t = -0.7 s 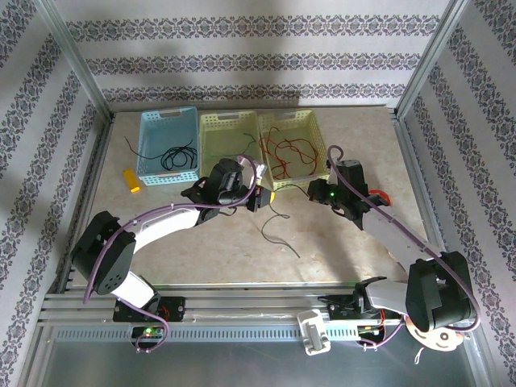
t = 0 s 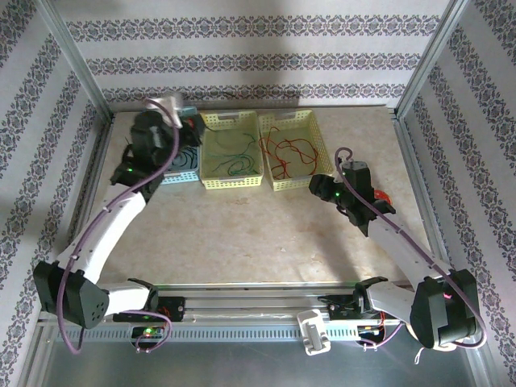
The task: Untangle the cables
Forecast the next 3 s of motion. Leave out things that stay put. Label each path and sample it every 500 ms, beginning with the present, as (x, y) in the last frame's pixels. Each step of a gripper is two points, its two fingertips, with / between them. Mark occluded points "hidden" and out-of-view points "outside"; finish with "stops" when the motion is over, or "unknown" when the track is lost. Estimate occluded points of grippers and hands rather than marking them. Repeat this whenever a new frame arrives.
black cable: (208, 123) (169, 152) (170, 154) stops
robot's left gripper: (205, 117)/(205, 117) (157, 133)/(166, 129) (130, 147)/(155, 133) (121, 196)/(147, 179) (115, 215)/(141, 202) (131, 191)/(158, 183) (147, 182)/(174, 179)
robot's right gripper: (313, 181)/(323, 184) (309, 184)/(319, 188) (306, 188)/(316, 191) (332, 175)/(357, 184) (347, 182)/(375, 189) (344, 176)/(372, 179) (339, 175)/(366, 177)

